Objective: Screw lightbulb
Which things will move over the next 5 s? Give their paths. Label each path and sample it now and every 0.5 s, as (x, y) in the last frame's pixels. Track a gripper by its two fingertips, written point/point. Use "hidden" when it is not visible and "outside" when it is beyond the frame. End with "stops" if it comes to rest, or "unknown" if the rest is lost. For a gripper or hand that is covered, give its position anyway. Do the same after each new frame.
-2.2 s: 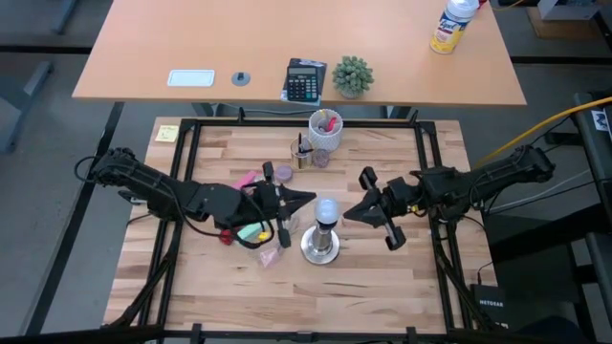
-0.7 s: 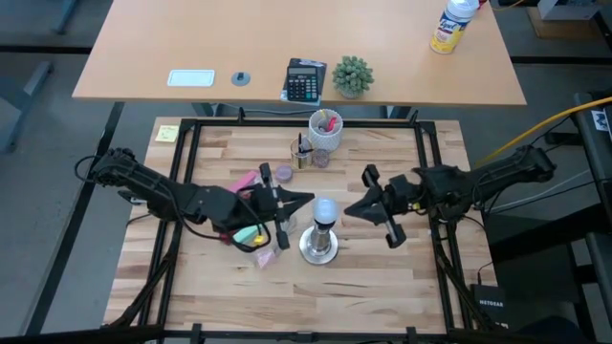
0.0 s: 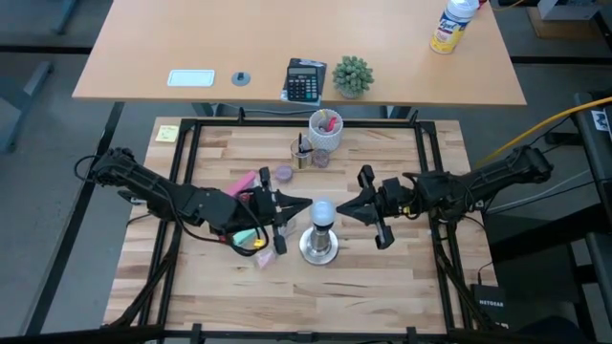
bundled cord with pink-wrapped plug: (274, 244) (259, 254) (259, 255) (258, 256) (258, 256) (255, 257) (252, 259) stops
robot's left gripper: (312, 203)/(312, 204) (310, 216)/(310, 216) (306, 208)/(306, 208) (305, 205)/(305, 205) (306, 210)/(306, 210) (304, 220)/(304, 220) (299, 210)/(299, 211) (301, 204)/(301, 204) (301, 208)/(301, 208) stops
robot's right gripper: (334, 207)/(334, 206) (332, 191)/(332, 191) (343, 197)/(343, 197) (340, 223)/(340, 222) (330, 218)/(330, 217) (326, 204)/(326, 203) (336, 192)/(336, 192) (338, 223)/(338, 222) (327, 221)/(327, 220) (325, 210)/(325, 209) (343, 224)/(343, 223)

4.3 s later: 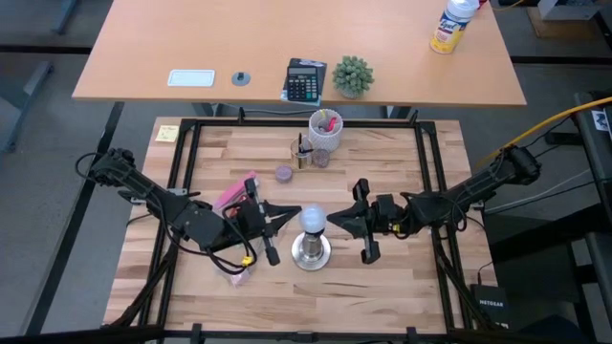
robot's left gripper: (300, 211)/(301, 211) (300, 210)/(300, 211) (300, 210)/(300, 210) (300, 212)/(300, 212) (299, 216)/(300, 217) (299, 222)/(299, 222) (295, 221)/(295, 221) (298, 209)/(298, 209) (303, 213)/(303, 214) (301, 225)/(301, 225) (299, 218)/(299, 218)
robot's right gripper: (326, 216)/(326, 215) (333, 208)/(333, 207) (330, 237)/(330, 236) (323, 231)/(323, 230) (320, 222)/(320, 221) (319, 218)/(319, 217) (319, 231)/(319, 230) (322, 234)/(322, 233) (321, 229)/(321, 228) (320, 219)/(321, 218) (321, 226)/(321, 225)

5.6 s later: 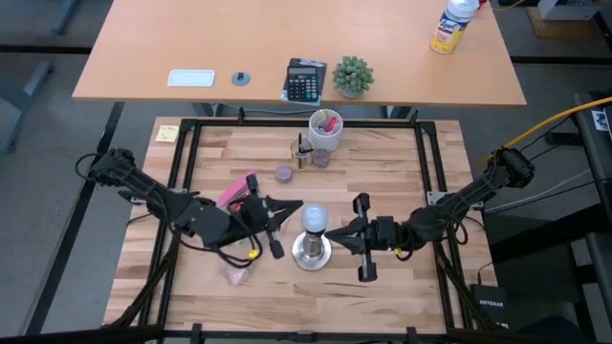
bundled cord with pink-wrapped plug: (250, 261) (250, 261) (245, 266) (240, 271) (238, 281) (237, 295) (236, 308) (236, 313) stops
robot's left gripper: (302, 204)/(302, 204) (304, 210)/(304, 210) (302, 214)/(303, 215) (300, 217)/(300, 217) (300, 219)/(300, 219) (300, 221)/(300, 221) (297, 219)/(297, 219) (300, 200)/(300, 201) (302, 205)/(302, 205) (302, 205)/(302, 205) (301, 211)/(301, 211)
robot's right gripper: (325, 236)/(325, 235) (322, 225)/(322, 224) (322, 223)/(322, 222) (323, 220)/(323, 219) (323, 212)/(323, 211) (319, 205)/(319, 204) (335, 204)/(335, 203) (335, 221)/(335, 220) (329, 215)/(329, 214) (325, 227)/(325, 226) (323, 218)/(323, 217)

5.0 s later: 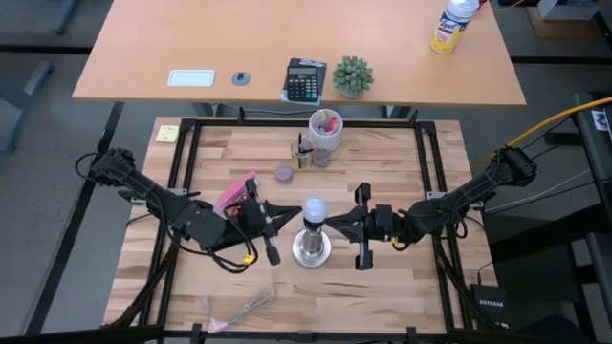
robot's left gripper: (301, 211)/(301, 211) (299, 219)/(299, 219) (293, 198)/(293, 198) (301, 204)/(302, 205) (300, 210)/(300, 210) (300, 216)/(300, 216) (300, 217)/(300, 217) (295, 212)/(295, 213) (303, 198)/(303, 198) (302, 204)/(303, 205) (303, 205)/(303, 205)
robot's right gripper: (323, 218)/(323, 217) (323, 214)/(323, 213) (324, 223)/(325, 222) (325, 218)/(326, 217) (326, 214)/(326, 213) (322, 202)/(322, 201) (321, 199)/(321, 199) (332, 210)/(333, 209) (331, 223)/(331, 222) (326, 218)/(326, 217) (323, 228)/(323, 227)

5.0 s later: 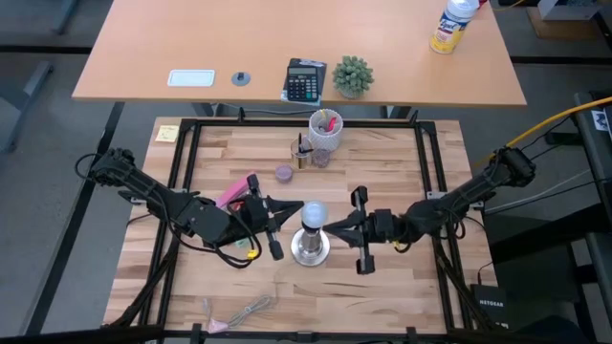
robot's left gripper: (303, 205)/(303, 205) (301, 208)/(301, 209) (297, 218)/(297, 218) (296, 218)/(296, 219) (295, 219)/(295, 219) (297, 201)/(297, 201) (297, 209)/(297, 209) (296, 211)/(297, 211) (296, 215)/(296, 215) stops
robot's right gripper: (323, 228)/(323, 227) (319, 221)/(319, 220) (320, 213)/(320, 212) (320, 210)/(320, 209) (335, 214)/(336, 213) (326, 225)/(326, 224) (322, 217)/(323, 216) (322, 211)/(322, 210) (322, 210)/(322, 209) (322, 208)/(322, 207) (318, 201)/(319, 201)

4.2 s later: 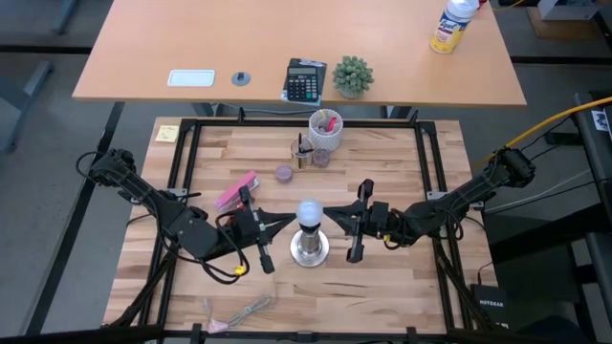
robot's left gripper: (296, 215)/(296, 215) (296, 216)/(296, 216) (296, 216)/(296, 216) (289, 201)/(289, 201) (299, 204)/(299, 204) (298, 206)/(298, 207) (297, 214)/(297, 215) (295, 214)/(295, 215) (294, 201)/(295, 201) (299, 209)/(299, 209) (297, 218)/(297, 218)
robot's right gripper: (322, 210)/(322, 209) (321, 206)/(322, 205) (319, 199)/(319, 198) (335, 214)/(335, 213) (326, 219)/(326, 218) (323, 212)/(323, 211) (320, 202)/(320, 202) (320, 195)/(320, 195) (330, 219)/(330, 218) (325, 219)/(325, 218) (321, 208)/(321, 207)

